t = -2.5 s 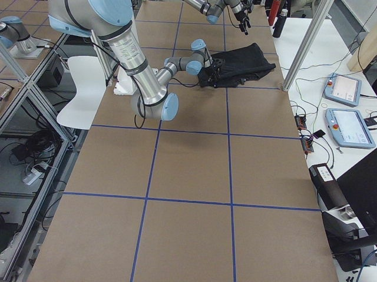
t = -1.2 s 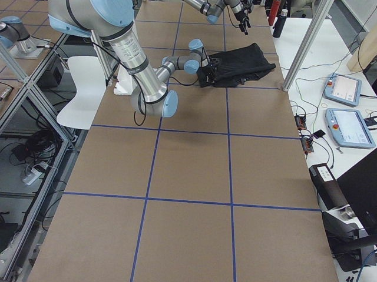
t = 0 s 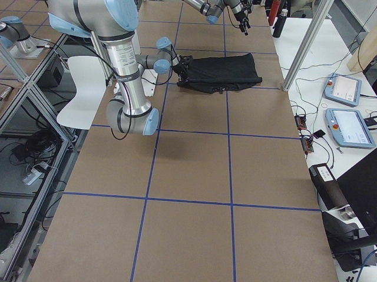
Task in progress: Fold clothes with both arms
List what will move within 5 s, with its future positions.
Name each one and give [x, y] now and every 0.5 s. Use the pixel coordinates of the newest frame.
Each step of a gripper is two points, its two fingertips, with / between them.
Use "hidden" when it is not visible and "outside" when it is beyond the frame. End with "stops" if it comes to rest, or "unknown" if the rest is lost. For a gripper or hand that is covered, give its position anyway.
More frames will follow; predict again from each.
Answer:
robot's right gripper: [189, 83]/[189, 83] [185, 82]/[185, 83] [194, 71]/[192, 79] [212, 69]/[211, 77] [216, 76]/[216, 82] [216, 78]/[216, 83] [215, 79]/[215, 84] [215, 81]/[215, 86] [215, 86]/[217, 89] [214, 91]/[216, 95] [208, 75]/[210, 81]

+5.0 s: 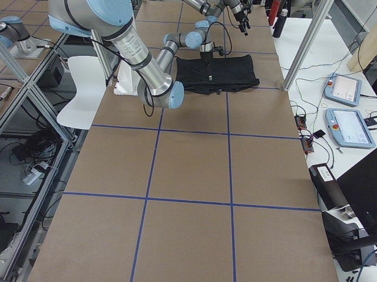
robot's right gripper: [209, 76]/[211, 81] [192, 74]/[193, 79] [185, 79]/[188, 83] [183, 82]/[185, 84] [182, 83]/[184, 84] [183, 85]/[183, 85] [182, 91]/[182, 91] [178, 91]/[179, 93] [193, 81]/[196, 87] [207, 84]/[211, 89] [208, 88]/[212, 92]

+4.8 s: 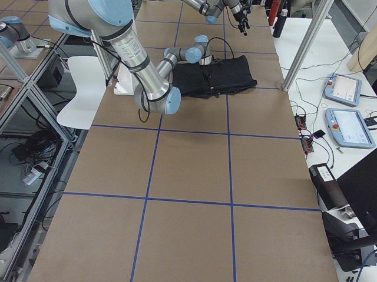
robot's left gripper: [248, 29]/[246, 35] [248, 29]/[246, 35] [248, 29]/[246, 36] [248, 30]/[245, 36] [237, 31]/[235, 34] [212, 37]/[211, 40] [192, 49]/[191, 52] [182, 55]/[181, 60] [177, 60]/[175, 65] [174, 63]/[173, 67] [173, 65]/[173, 66]
robot's right gripper: [208, 87]/[212, 92] [212, 91]/[216, 95] [223, 97]/[228, 101] [229, 83]/[233, 89] [226, 83]/[231, 91] [214, 84]/[218, 93] [208, 82]/[211, 92] stops

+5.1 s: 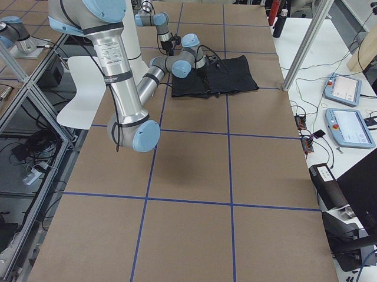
robot's left gripper: [173, 65]/[173, 66] [174, 64]/[174, 64] [174, 62]/[174, 62] [174, 62]/[174, 62] [174, 62]/[174, 62] [174, 62]/[174, 63] [174, 62]/[174, 63] [174, 63]/[174, 63] [175, 61]/[175, 61] [175, 59]/[175, 59] [181, 54]/[181, 54]
robot's right gripper: [206, 82]/[209, 92] [201, 80]/[202, 90] [196, 81]/[194, 91] [198, 86]/[195, 96] [198, 89]/[195, 98] [196, 89]/[195, 97] [196, 92]/[195, 93] [196, 92]/[195, 92] [192, 89]/[192, 89] [183, 87]/[183, 87] [187, 85]/[187, 85]

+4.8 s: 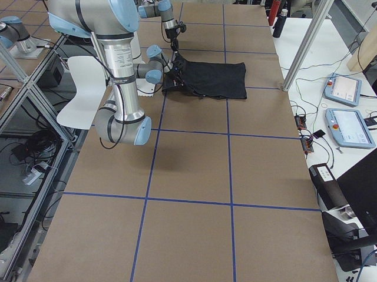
black garment: [206, 79] [212, 78] [219, 77] [225, 76] [228, 78] [231, 80] [233, 81] stops
robot's left gripper: [178, 57]/[178, 57] [190, 49]/[190, 49] [208, 40]/[208, 41] [225, 40]/[225, 41] [236, 49]/[236, 49] [242, 57]/[242, 57] [243, 60]/[243, 60] [243, 60]/[243, 60] [244, 47]/[242, 53] [242, 39]/[239, 45] [242, 39]/[239, 45]
robot's right gripper: [184, 86]/[184, 86] [192, 83]/[192, 83] [201, 77]/[201, 78] [213, 77]/[213, 78] [228, 81]/[227, 81] [237, 85]/[237, 85] [242, 88]/[242, 88] [244, 87]/[243, 90] [245, 73]/[243, 82] [230, 72]/[229, 79] [222, 78]/[222, 79]

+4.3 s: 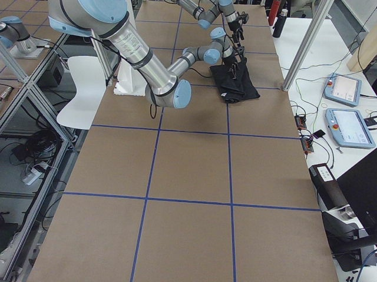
robot's right gripper: [237, 71]/[235, 80] [224, 75]/[223, 78] [226, 81]/[226, 81] [240, 85]/[240, 85] [248, 74]/[248, 74] [235, 69]/[236, 71] [225, 76]/[232, 76] [226, 83]/[233, 83] [228, 84]/[233, 84] [242, 86]/[243, 86] [254, 88]/[254, 88]

